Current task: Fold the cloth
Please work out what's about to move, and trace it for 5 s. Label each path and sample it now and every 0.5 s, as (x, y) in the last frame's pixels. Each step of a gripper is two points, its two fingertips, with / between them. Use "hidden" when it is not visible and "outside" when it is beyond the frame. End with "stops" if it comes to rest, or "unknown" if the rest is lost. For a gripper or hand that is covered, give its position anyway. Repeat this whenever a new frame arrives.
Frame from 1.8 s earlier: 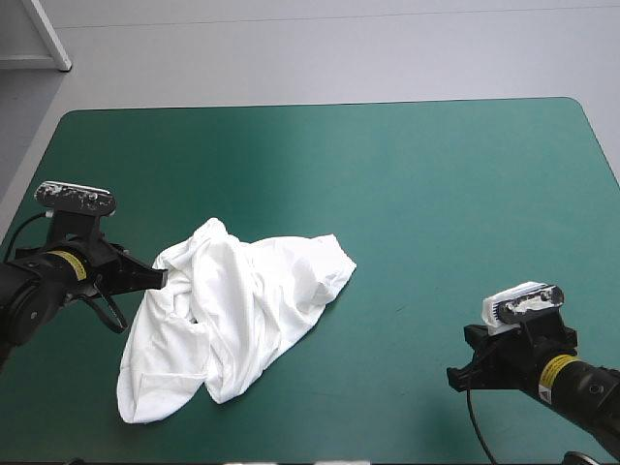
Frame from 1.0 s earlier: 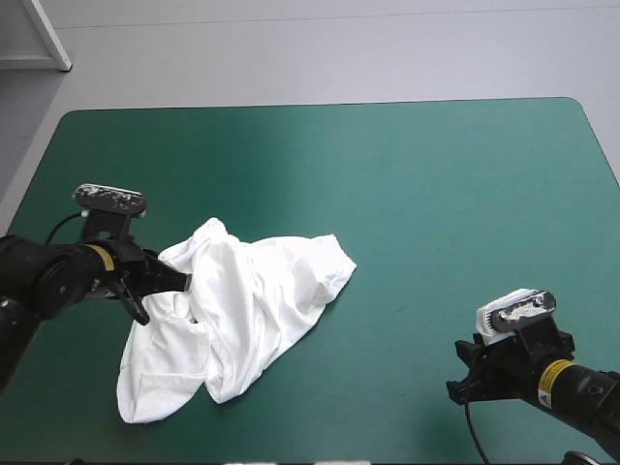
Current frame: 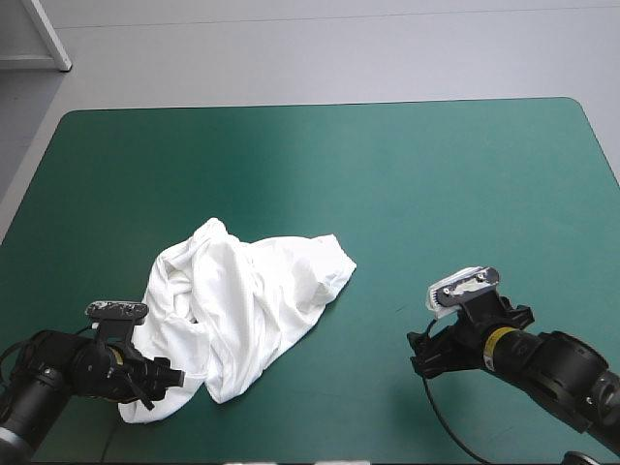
white T-shirt: (227, 310) (227, 310) (229, 309) (234, 302) (234, 302) (260, 293) (301, 213) (323, 211) (340, 279) (340, 274) (337, 263)
left gripper: (132, 374)/(164, 376) (133, 398)/(150, 400) (137, 402)/(144, 404) (144, 345)/(150, 347) (144, 344)/(150, 346) (121, 291)/(127, 294) (41, 209)/(46, 214) (1, 182)/(6, 187) (47, 186)/(53, 190) (140, 163)/(146, 167) (187, 148)/(203, 152)
right gripper: (412, 341)/(468, 320) (354, 293)/(398, 274) (344, 275)/(380, 261) (328, 275)/(355, 260) (326, 272)/(338, 264) (366, 226)/(372, 222) (504, 152)/(510, 147) (584, 126)/(590, 121) (540, 130)/(547, 125) (456, 132)/(463, 129) (414, 140)/(438, 135)

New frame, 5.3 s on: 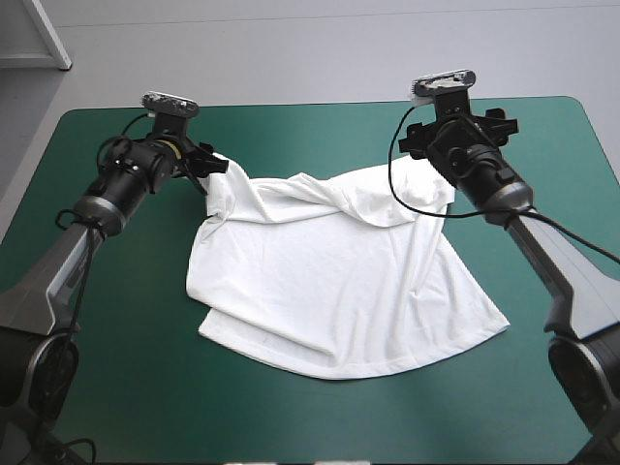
white T-shirt: (337, 264) (337, 264) (337, 264) (337, 264) (337, 264) (336, 265) (334, 268) (334, 268) (332, 253) (331, 216) (331, 160)
left gripper: (182, 152)/(211, 156) (155, 177)/(190, 186) (160, 271)/(190, 281) (182, 319)/(206, 330) (205, 329)/(221, 338) (209, 340)/(215, 344) (200, 358)/(206, 362) (198, 358)/(204, 361) (188, 318)/(194, 322) (125, 217)/(131, 221) (11, 59)/(15, 64)
right gripper: (412, 149)/(458, 141) (479, 165)/(533, 160) (494, 251)/(547, 246) (493, 300)/(543, 296) (490, 303)/(540, 299) (483, 310)/(529, 305) (470, 314)/(507, 307) (469, 327)/(496, 322) (473, 298)/(486, 294) outside outside

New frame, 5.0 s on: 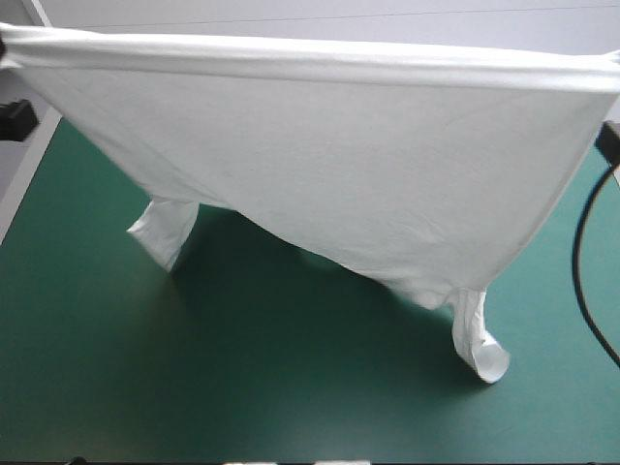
white T-shirt: (331, 155) (310, 179) (337, 179) (327, 66) (327, 162) (330, 211) (331, 260) (330, 274) stops
left gripper: (0, 45)/(4, 49) outside outside outside (199, 185)/(205, 189) (178, 289)/(184, 293) (151, 387)/(158, 391) (134, 385)/(164, 393) (144, 278)/(177, 285) (168, 238)/(193, 242) (181, 225)/(202, 228)
right gripper: outside outside outside outside (448, 166)/(454, 164) (481, 279)/(487, 278) (502, 394)/(510, 392) (484, 400)/(529, 394) (481, 364)/(528, 359) (486, 348)/(534, 346) (488, 333)/(536, 331)

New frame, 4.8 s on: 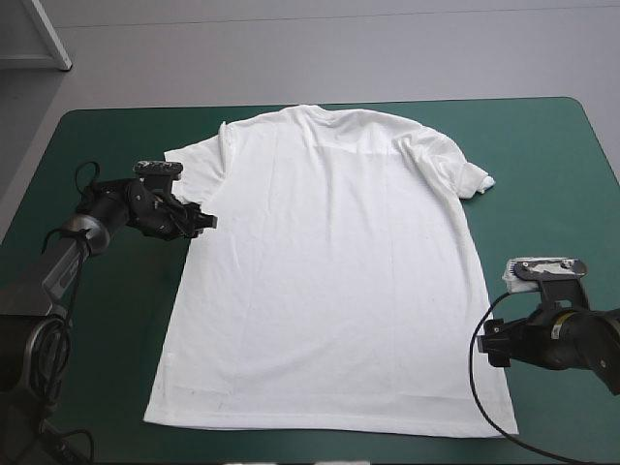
white T-shirt: (330, 274) (330, 274) (330, 274) (330, 274) (329, 242) (327, 192) (325, 145) (326, 132) (320, 78) (327, 140) (334, 186)
left gripper: (172, 229)/(197, 231) (190, 222)/(206, 225) (194, 222)/(200, 224) (194, 222)/(200, 224) (172, 177)/(178, 180) (140, 109)/(146, 113) (110, 44)/(116, 48) (126, 22)/(132, 26) (135, 9)/(141, 13) (164, 102)/(170, 105) (179, 195)/(184, 198)
right gripper: (489, 344)/(538, 342) (484, 319)/(532, 317) (452, 249)/(492, 245) (445, 235)/(478, 233) (461, 188)/(485, 186) (488, 124)/(503, 121) (513, 61)/(519, 57) (492, 17)/(499, 13) (471, 9)/(478, 9) (465, 122)/(471, 121) (469, 224)/(474, 222)

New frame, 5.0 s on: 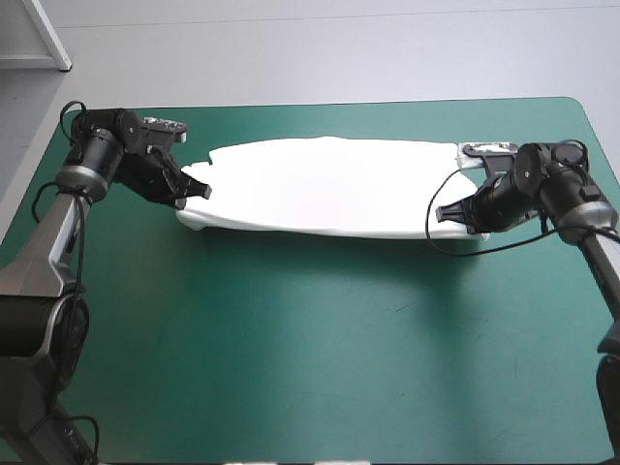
white T-shirt: (334, 188) (333, 254) (332, 281) (334, 284) (334, 284) (334, 284) (332, 283) (335, 282) stops
left gripper: (177, 204)/(183, 207) (160, 311)/(167, 313) (156, 351)/(168, 354) (139, 277)/(168, 280) (150, 282)/(171, 284) (167, 285)/(174, 287) (153, 273)/(160, 275) (181, 266)/(187, 269) (235, 285)/(241, 288) (238, 285)/(258, 292) (213, 233)/(241, 243)
right gripper: (471, 232)/(477, 230) (483, 325)/(490, 323) (476, 339)/(495, 337) (466, 302)/(505, 297) (468, 304)/(507, 299) (470, 304)/(509, 299) (471, 297)/(509, 293) (472, 293)/(510, 289) (478, 288)/(515, 286) (486, 283)/(521, 282) (491, 283)/(522, 286)

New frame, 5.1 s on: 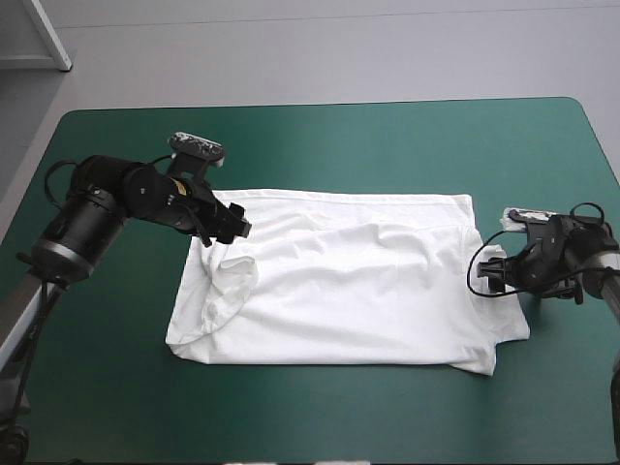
white T-shirt: (340, 282) (340, 282) (343, 282) (341, 281) (334, 280) (334, 280) (334, 280) (334, 280) (335, 273) (336, 267) (337, 263)
left gripper: (208, 223)/(237, 233) (188, 206)/(220, 216) (188, 205)/(220, 215) (187, 206)/(220, 217) (184, 217)/(217, 227) (178, 232)/(210, 244) (168, 306)/(195, 314) (178, 353)/(201, 361) (182, 341)/(198, 347) (185, 328)/(195, 332) (187, 319)/(193, 322)
right gripper: (492, 284)/(522, 287) (505, 282)/(513, 284) (519, 278)/(526, 280) (500, 270)/(506, 271) (441, 285)/(453, 283) (445, 288)/(481, 281) (478, 338)/(518, 335) (479, 383)/(519, 381) (479, 368)/(507, 366) (479, 352)/(495, 350) (480, 341)/(486, 339)

